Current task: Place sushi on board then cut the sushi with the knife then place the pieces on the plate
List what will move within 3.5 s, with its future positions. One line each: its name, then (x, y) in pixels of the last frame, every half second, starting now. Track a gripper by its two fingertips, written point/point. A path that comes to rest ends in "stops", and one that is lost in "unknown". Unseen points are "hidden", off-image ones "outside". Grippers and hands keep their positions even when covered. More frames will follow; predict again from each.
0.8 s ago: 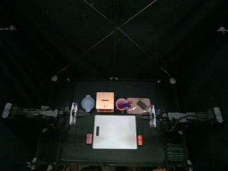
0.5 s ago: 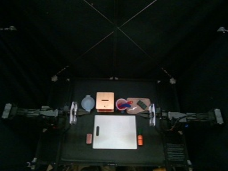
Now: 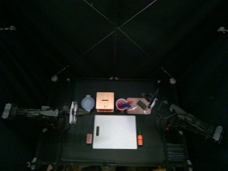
robot's right gripper: (143, 95)/(143, 95) (145, 101)/(145, 101) (141, 105)/(145, 100) (140, 107)/(145, 102) (141, 107)/(145, 102) (142, 104)/(147, 99) (141, 107)/(146, 102) (140, 107)/(144, 102)

